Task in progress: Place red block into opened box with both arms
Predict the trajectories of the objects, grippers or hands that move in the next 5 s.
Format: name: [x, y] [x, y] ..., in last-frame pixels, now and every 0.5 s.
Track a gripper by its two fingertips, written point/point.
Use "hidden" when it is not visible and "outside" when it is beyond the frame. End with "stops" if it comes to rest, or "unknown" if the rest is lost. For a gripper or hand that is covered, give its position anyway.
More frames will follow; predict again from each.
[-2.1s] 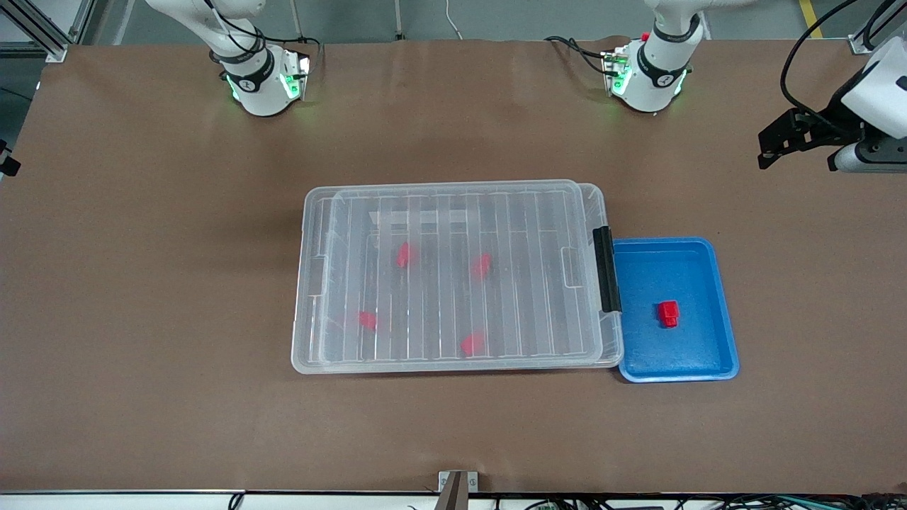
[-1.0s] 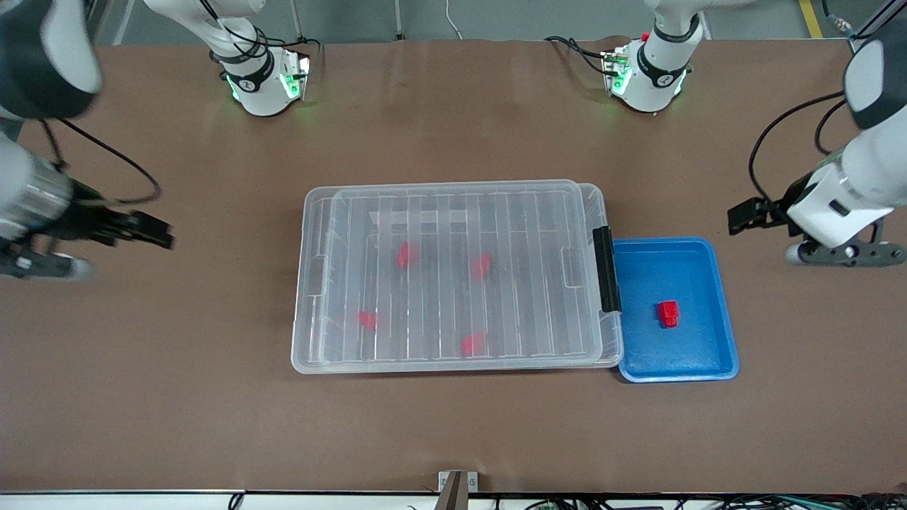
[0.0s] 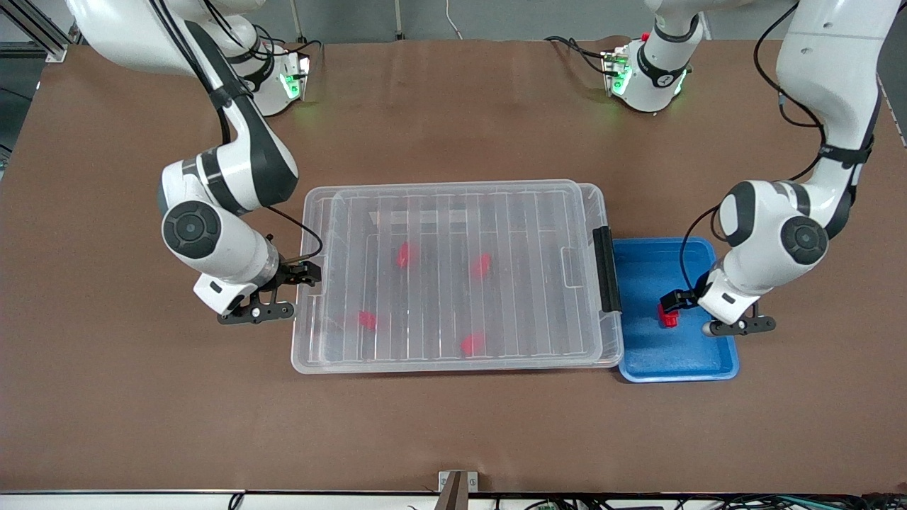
clear plastic lid: [448, 275] [445, 275] [419, 275] [375, 276] [346, 276] stops
red block: [669, 313] [667, 314] [669, 316] [669, 314] [631, 288] [564, 269] hidden hidden hidden [534, 278] [534, 278]
robot's left gripper: [666, 311]/[704, 308] [655, 315]/[682, 312] [657, 314]/[671, 313] [663, 315]/[677, 313] [617, 284]/[633, 281] [553, 265]/[569, 262] [534, 271]/[548, 269] [526, 276]/[540, 274] [523, 280]/[550, 278] [532, 282]/[572, 277] [557, 276]/[603, 268]
robot's right gripper: [267, 286]/[311, 281] [266, 290]/[309, 285] [246, 295]/[289, 287] [195, 298]/[239, 289] [162, 299]/[208, 288] [138, 293]/[187, 288] [40, 213]/[100, 221] outside/[47, 178] outside/[32, 185] stops

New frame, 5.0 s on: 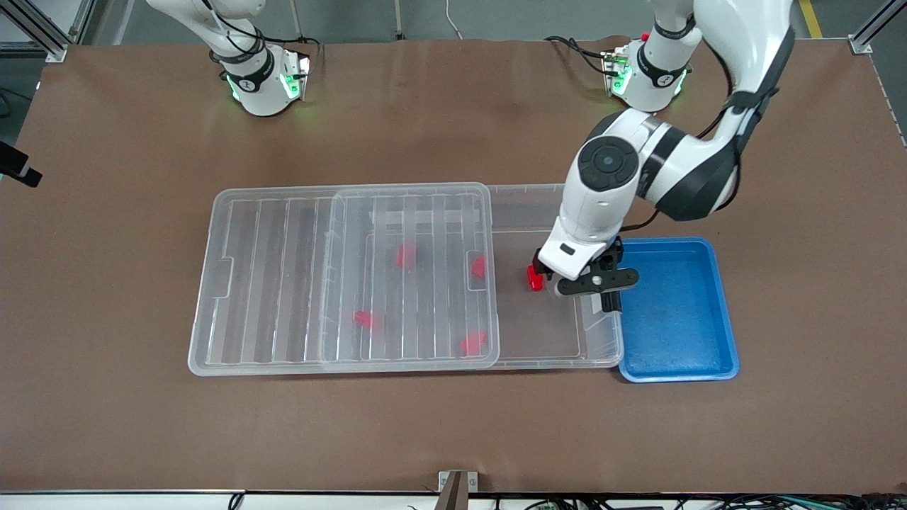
clear plastic lid: [346, 276] [346, 276] [346, 276] [346, 276] [350, 276] [355, 275] [360, 275] [386, 274] [421, 274] [440, 272] [446, 272]
robot's left gripper: [551, 276]/[597, 268] [655, 275]/[709, 263] [742, 231]/[801, 220] [791, 179]/[855, 172] [797, 140]/[863, 139] [796, 141]/[862, 139] [796, 142]/[862, 141] [798, 142]/[863, 141] [800, 143]/[866, 141] [809, 143]/[876, 140] [810, 143]/[876, 140]
robot's right gripper: outside/[37, 182] outside/[37, 182] outside/[37, 181] [8, 214]/[53, 214] [142, 276]/[142, 276] [186, 282]/[186, 282] [211, 281]/[212, 281] [241, 280]/[242, 280] [272, 275]/[272, 275] [298, 273]/[299, 273] [265, 282]/[280, 280]

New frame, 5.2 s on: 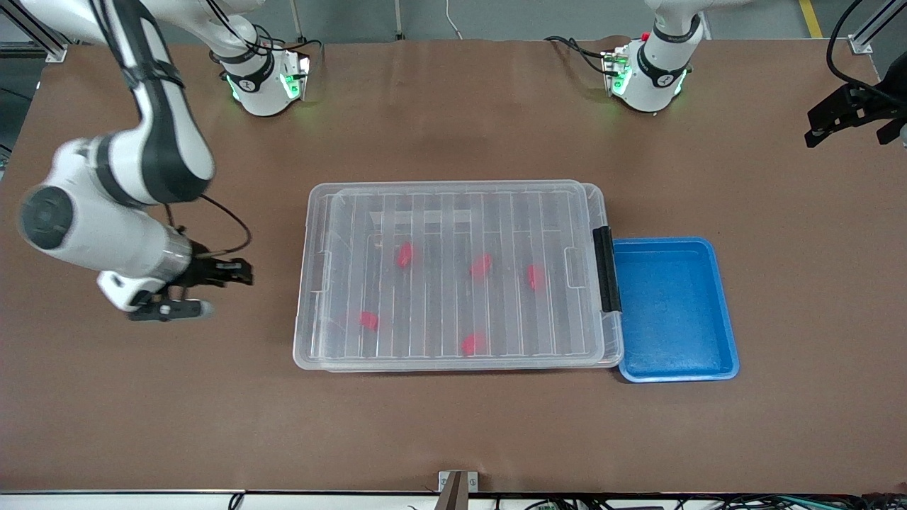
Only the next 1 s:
robot's right gripper: [219, 280]/[245, 279] [65, 207]/[114, 214] outside/[51, 155]

